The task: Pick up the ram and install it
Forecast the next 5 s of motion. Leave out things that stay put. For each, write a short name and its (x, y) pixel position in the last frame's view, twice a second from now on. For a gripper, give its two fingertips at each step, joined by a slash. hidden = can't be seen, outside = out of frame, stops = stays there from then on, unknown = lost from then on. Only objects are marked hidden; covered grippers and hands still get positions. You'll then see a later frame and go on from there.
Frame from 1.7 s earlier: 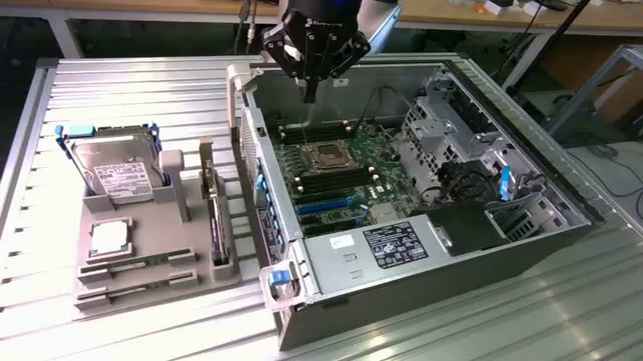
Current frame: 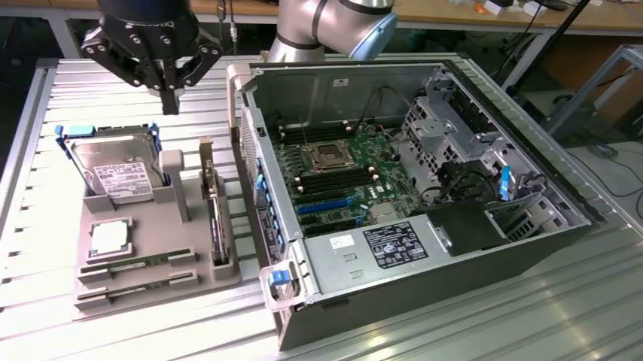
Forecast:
gripper: (175, 129)/(175, 129) (138, 133)/(138, 133) (138, 133)/(138, 133) (137, 133)/(137, 133) (136, 132)/(136, 132) (141, 131)/(128, 134) (138, 139)/(125, 144) (133, 152)/(121, 157) (129, 172)/(117, 178) (122, 190)/(109, 196) (121, 213)/(108, 220)

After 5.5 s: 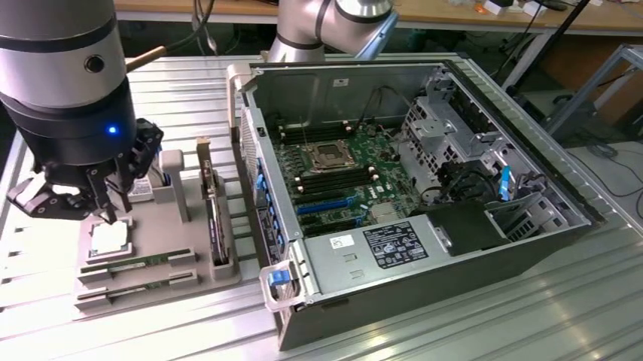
gripper: (120, 221)/(109, 229) (120, 228)/(110, 237) (120, 233)/(112, 243) (122, 236)/(112, 251) (122, 240)/(114, 256) (122, 244)/(117, 260) (123, 248)/(119, 264) (129, 249)/(126, 265) (129, 254)/(130, 269) (130, 267)/(130, 284) (131, 284)/(132, 301)

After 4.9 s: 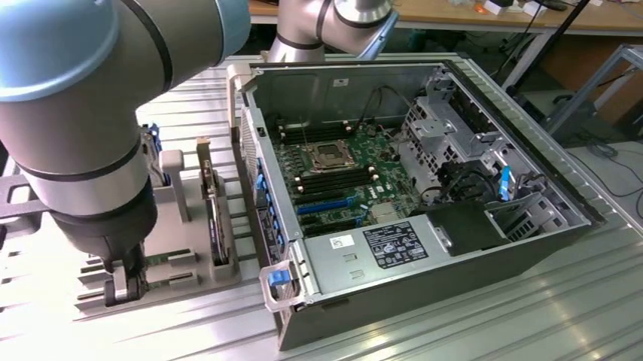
gripper: (131, 282)/(131, 299) (134, 286)/(135, 303) (137, 289)/(138, 305) (142, 290)/(143, 306) (144, 289)/(145, 305) (145, 290)/(146, 306) (147, 289)/(148, 304) (141, 290)/(142, 306) stops

